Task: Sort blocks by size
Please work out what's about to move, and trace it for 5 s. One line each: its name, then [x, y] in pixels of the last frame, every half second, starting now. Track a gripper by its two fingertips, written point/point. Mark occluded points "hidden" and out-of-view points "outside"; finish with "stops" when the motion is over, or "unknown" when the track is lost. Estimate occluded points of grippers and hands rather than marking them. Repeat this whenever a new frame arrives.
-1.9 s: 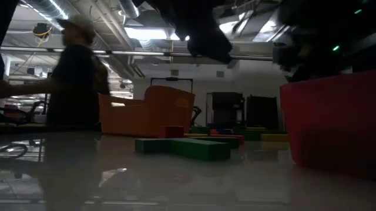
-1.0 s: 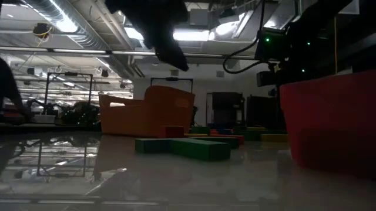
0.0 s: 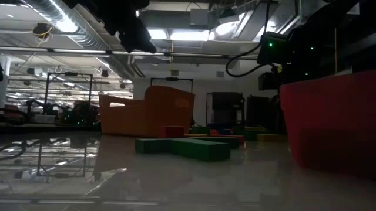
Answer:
long yellow block: [273, 138] [273, 138] [273, 138] [269, 138] [219, 87] [177, 68] hidden hidden hidden hidden hidden
small red block: [172, 134] [172, 134] [172, 134] [172, 134] [172, 134] [172, 134] [172, 134] [172, 134] [172, 134] [172, 134] [178, 129]
robot's left gripper: [155, 51]/[150, 40] [157, 48]/[152, 37] [157, 48]/[152, 37] [159, 44]/[155, 33] [156, 35]/[152, 24] [156, 34]/[151, 23] [156, 43]/[153, 30] [177, 74]/[166, 71] [182, 109]/[164, 113] [180, 137]/[162, 144] [174, 139]/[164, 142]
robot's right gripper: [286, 134]/[281, 134] [276, 131]/[271, 129] [278, 139]/[273, 136] [275, 143]/[272, 142] [225, 89]/[223, 90] [172, 63]/[174, 62] [166, 62]/[169, 61] [192, 50]/[194, 49] [222, 72]/[221, 71] [225, 74]/[224, 74] [230, 77]/[228, 77]

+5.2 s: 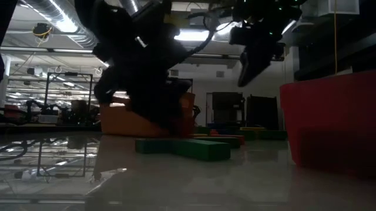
small red block: [182, 127] [273, 26] hidden hidden hidden hidden hidden hidden hidden hidden hidden
long green block: [200, 149] [200, 149] [200, 149] [200, 149] [200, 149] [200, 149] [190, 126] [178, 96] [165, 67] hidden hidden
robot's left gripper: [184, 129]/[176, 131] [274, 22]/[273, 13] [363, 39]/outside [284, 61]/[285, 53] [219, 110]/[200, 114] [214, 150]/[192, 159] [213, 149]/[203, 153] [218, 55]/[215, 55] [169, 68]/[169, 68] [166, 81]/[168, 82] [163, 83]/[164, 84]
robot's right gripper: [243, 84]/[240, 84] [258, 90]/[255, 91] [259, 90]/[257, 91] [259, 90]/[257, 91] [259, 90]/[257, 91] [259, 90]/[257, 91] [271, 104]/[269, 103] [271, 111]/[268, 110] [268, 110]/[265, 108] [269, 117]/[265, 114] [277, 132]/[270, 129]

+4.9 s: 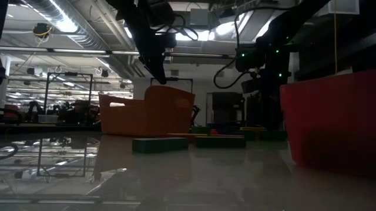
long green block: [273, 135] [272, 135] [237, 108] [202, 80] [177, 81] hidden hidden hidden hidden hidden hidden
long red block: [178, 139] [178, 139] [178, 139] [178, 139] [178, 139] [178, 139] [178, 139] [178, 139] [177, 131] [171, 69] [162, 46]
robot's left gripper: [163, 83]/[164, 84] [162, 84]/[164, 84] [158, 76]/[160, 76] [152, 57]/[151, 52] [152, 48]/[150, 38] [169, 71]/[167, 62] [165, 109]/[162, 105] [164, 142]/[162, 143] [166, 142]/[165, 143] [174, 71]/[172, 67] [150, 30]/[149, 27]
robot's right gripper: [276, 128]/[269, 126] [280, 140]/[274, 138] [277, 116]/[273, 116] [204, 79]/[204, 79] [175, 82]/[176, 81] [184, 85]/[185, 81] [218, 75]/[214, 73] [249, 76]/[244, 78] [260, 55]/[255, 60] [252, 22]/[246, 35] [257, 25]/[252, 34]

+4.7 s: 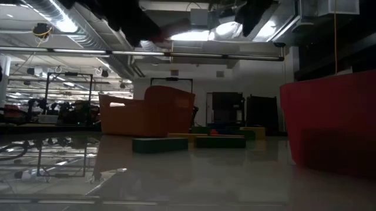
long red block: [169, 31] [157, 56] [147, 76] hidden hidden hidden hidden hidden hidden hidden hidden
long red block: [227, 139] [227, 139] [227, 139] [227, 139] [227, 139] [227, 138] [199, 102] hidden hidden hidden hidden
robot's left gripper: [162, 40]/[160, 35] [145, 46]/[145, 44] [140, 84]/[141, 84] [137, 96]/[140, 99] [136, 97]/[139, 99] [139, 97]/[141, 98] [143, 92]/[143, 91] [141, 82]/[140, 77] [145, 73]/[142, 61] [159, 108]/[157, 100] [167, 126]/[172, 123]
robot's right gripper: [254, 20]/[246, 34] [252, 39]/[249, 48] [234, 69]/[235, 84] [228, 105]/[231, 109] [229, 135]/[233, 133] [230, 143]/[233, 141] [196, 94]/[199, 92] [175, 74]/[180, 73] [172, 77]/[176, 77] [181, 61]/[185, 61] [199, 55]/[202, 56]

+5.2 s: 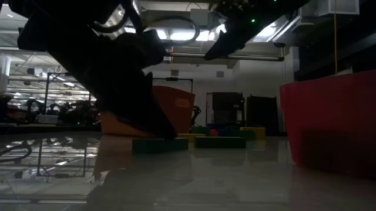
long green block: [160, 145] [158, 144] [163, 116] [159, 74] hidden hidden hidden hidden hidden hidden hidden
long green block: [220, 142] [220, 142] [220, 142] [220, 142] [220, 142] [220, 142] [220, 142] [221, 137] [205, 106] [182, 67] hidden
red plastic bin: [334, 123] [334, 123] [334, 123] [334, 123] [334, 123] [320, 114] [317, 103] [314, 114] [313, 121] stops
robot's left gripper: [168, 138]/[173, 138] [163, 151]/[166, 154] [180, 99]/[181, 99] [168, 47]/[171, 47] [156, 67]/[164, 68] [160, 72]/[166, 72] [157, 76]/[163, 77] [158, 76]/[163, 77] [158, 76]/[163, 76] [155, 57]/[161, 55] [165, 64]/[166, 58]
robot's right gripper: [205, 56]/[207, 56] [231, 59]/[225, 60] [239, 94]/[232, 95] [228, 118]/[223, 117] [230, 124]/[225, 123] [220, 144]/[216, 139] [222, 147]/[217, 142] [225, 146]/[221, 144] [216, 91]/[214, 92] [181, 65]/[183, 65] [177, 74]/[181, 74]

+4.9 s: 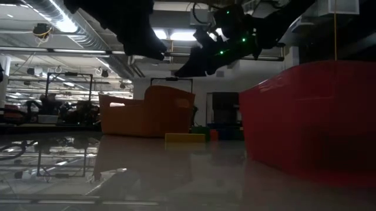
long yellow block: [185, 138] [185, 138] [185, 138] [189, 138] [183, 88] [177, 38] hidden hidden hidden hidden hidden
robot's left gripper: [164, 59]/[166, 52] [175, 105]/[176, 104] [175, 138]/[177, 141] [177, 141]/[178, 142] [191, 63]/[191, 59] [172, 42]/[174, 40] [150, 71]/[154, 71] [143, 80]/[150, 81] stops
robot's right gripper: [176, 72]/[180, 73] [198, 66]/[200, 68] [249, 85]/[249, 86] [263, 107]/[261, 105] [260, 125]/[258, 121] [259, 132]/[258, 129] [257, 132]/[255, 129] [258, 128]/[256, 126] [256, 125]/[254, 123] [253, 131]/[251, 128] [254, 133]/[251, 131]

